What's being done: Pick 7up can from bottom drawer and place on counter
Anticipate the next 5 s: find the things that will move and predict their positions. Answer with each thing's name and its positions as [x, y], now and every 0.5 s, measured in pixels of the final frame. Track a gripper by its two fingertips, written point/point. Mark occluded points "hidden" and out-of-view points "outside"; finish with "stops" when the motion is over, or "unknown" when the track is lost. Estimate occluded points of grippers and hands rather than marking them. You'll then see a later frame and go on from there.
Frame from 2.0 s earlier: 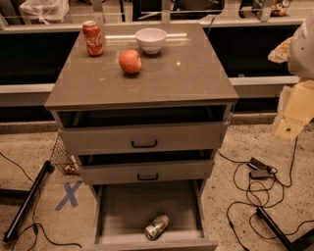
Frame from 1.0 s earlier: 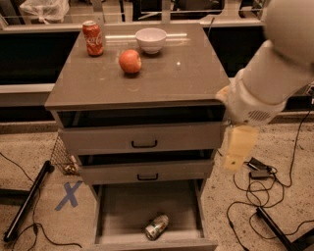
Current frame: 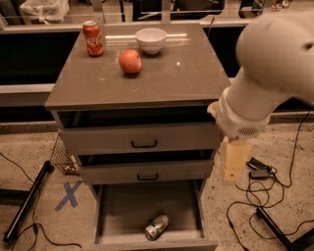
robot gripper: [208, 109]/[230, 183] [210, 138]/[242, 207] [208, 151]/[238, 216] [202, 163]/[231, 222] [191, 173]/[221, 227] [179, 181]/[208, 230] [161, 185]/[188, 227] [156, 191]/[181, 232] [151, 192]/[178, 231] [144, 195]/[170, 229] [142, 198]/[168, 228]

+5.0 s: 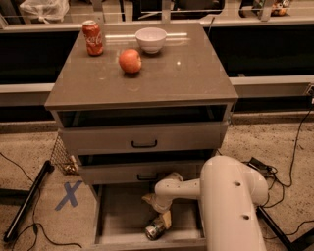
silver and green 7up can: [157, 227] [157, 227] [156, 227] [154, 226] [153, 226] stops
robot gripper: [142, 198]/[168, 228] [143, 200]/[169, 230] [146, 205]/[167, 229] [150, 210]/[163, 226] [150, 211]/[161, 226] [150, 211]/[162, 226] [151, 210]/[162, 225] [148, 208]/[165, 229] [145, 205]/[168, 232] [143, 206]/[168, 234] [141, 213]/[163, 234]

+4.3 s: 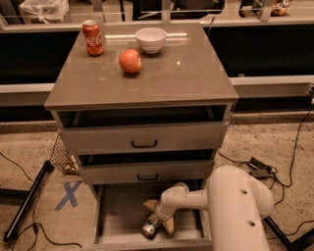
silver and green 7up can: [152, 225] [151, 225] [151, 224] [151, 224] [153, 223] [156, 221] [171, 213] [194, 200] [214, 175] [226, 158] [238, 146]
robot gripper: [143, 203]/[170, 234] [142, 210]/[165, 234] [140, 217]/[159, 233] [140, 221]/[156, 233] [144, 218]/[157, 232] [148, 215]/[159, 231] [164, 205]/[174, 223] [186, 191]/[197, 210] [206, 166]/[216, 186] [216, 150]/[230, 170] [228, 138]/[243, 158]

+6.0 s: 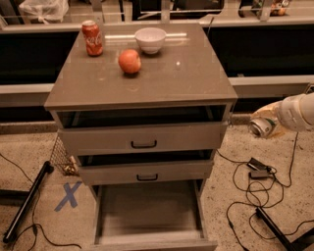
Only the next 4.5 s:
silver and green 7up can: [263, 126] [259, 99] [255, 72] [232, 69] [213, 67] [204, 70] [200, 78] [197, 79] stops
robot gripper: [251, 117]/[268, 138] [245, 91]/[265, 111] [239, 66]/[261, 84] [217, 67]/[242, 78] [199, 66]/[224, 75] [191, 70]/[216, 77] [186, 79]/[211, 85] [182, 82]/[207, 87] [172, 79]/[215, 86] [165, 75]/[225, 84]

